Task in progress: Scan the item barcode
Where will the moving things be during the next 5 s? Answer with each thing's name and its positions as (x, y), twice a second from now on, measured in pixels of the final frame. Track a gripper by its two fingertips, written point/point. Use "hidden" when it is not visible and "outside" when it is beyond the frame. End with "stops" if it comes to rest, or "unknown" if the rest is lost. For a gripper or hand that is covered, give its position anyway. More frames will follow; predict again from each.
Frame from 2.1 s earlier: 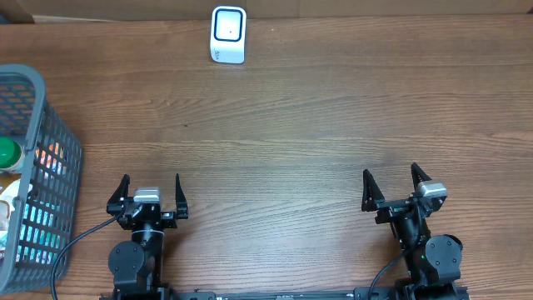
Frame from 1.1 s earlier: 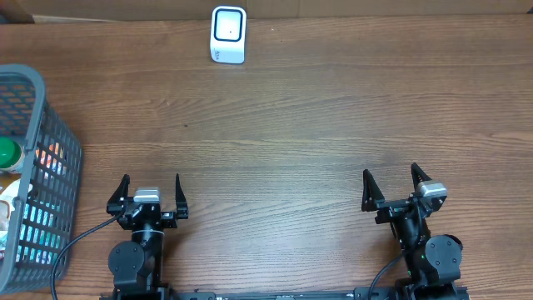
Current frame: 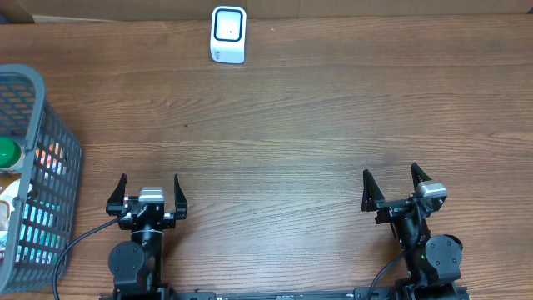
jar with green lid: (8, 155) (8, 155) (8, 155) (8, 155) hidden (8, 155) (8, 155) (8, 155) hidden hidden (174, 75)
robot's left gripper: (125, 176)/(173, 177) (125, 176)/(172, 177) (128, 175)/(176, 176) (122, 144)/(174, 148) (97, 51)/(152, 50) outside outside/(1, 139) outside/(19, 138) outside/(18, 146) outside (102, 68)/(128, 58)

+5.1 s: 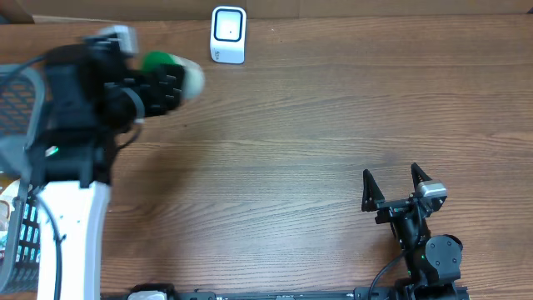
jar with green lid: (174, 75) (280, 133) (307, 147) (305, 146) stops
robot's left gripper: (156, 77)/(182, 72) (275, 122)/(298, 128) (292, 127)/(327, 140) (167, 61)/(217, 56) outside outside/(13, 194) (10, 238)/(36, 210) (23, 224)/(24, 224) (24, 206)/(25, 205) (9, 220)/(50, 195) (17, 226)/(58, 205)

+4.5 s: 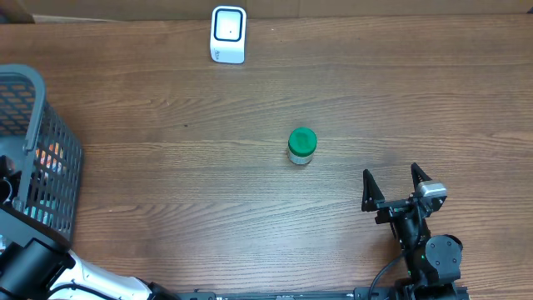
light teal wipes packet: (35, 212) (35, 212) (35, 212) (23, 209) hidden hidden (173, 106) (203, 122) (234, 138) (238, 140) (238, 140)
robot's left gripper: (11, 220)/(51, 197) (17, 225)/(58, 205) (31, 219)/(44, 212) (22, 213)/(33, 207) outside (35, 64)/(45, 61) (192, 100)/(199, 101) (219, 131)/(254, 133) (203, 91)/(241, 84) (39, 78)/(82, 48) outside

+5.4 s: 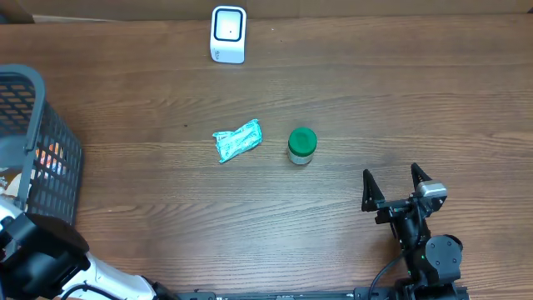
beige and brown snack pouch: (10, 203) (10, 203) (10, 203) (10, 203) (10, 203) (10, 203) hidden (110, 69) (231, 131) (235, 151) (239, 171)
robot's left gripper: outside outside/(21, 193) outside/(33, 202) (0, 222)/(33, 205) (19, 219)/(22, 218) (17, 217)/(18, 217) outside (116, 90)/(117, 90) (223, 148)/(225, 148) (207, 129)/(246, 128) (7, 91)/(54, 51)

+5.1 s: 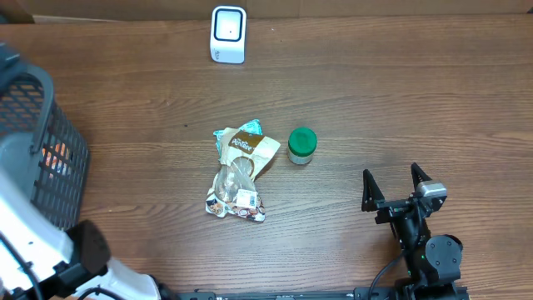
small orange tissue pack: (57, 159) (57, 159) (57, 159) (58, 159) (43, 147) (57, 135) (147, 148) (201, 160) (202, 166) stops
robot's left gripper: outside/(4, 66) outside/(1, 132) (24, 177)/(41, 155) (50, 175)/(64, 157) (62, 171)/(62, 170) outside (166, 128)/(167, 128) (183, 157)/(198, 153) (31, 115)/(66, 89) outside (14, 241)/(32, 211)

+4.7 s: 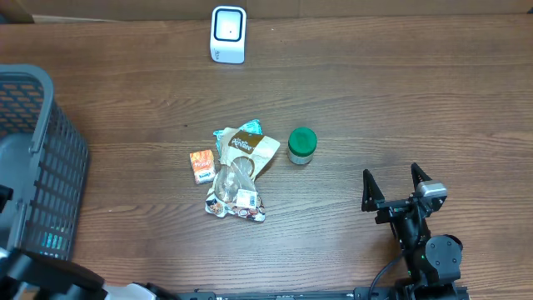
small teal tissue pack: (51, 246) (51, 246) (51, 246) (22, 225) (39, 161) (158, 142) (177, 178) (181, 187) stops
robot's left gripper: outside/(7, 199) (28, 244)/(44, 216) (46, 247)/(61, 222) (50, 230)/(50, 230) outside (167, 119)/(167, 119) (176, 160)/(177, 160) (162, 173)/(187, 152) (123, 137)/(165, 128) (93, 142)/(134, 130) (92, 139)/(133, 129)

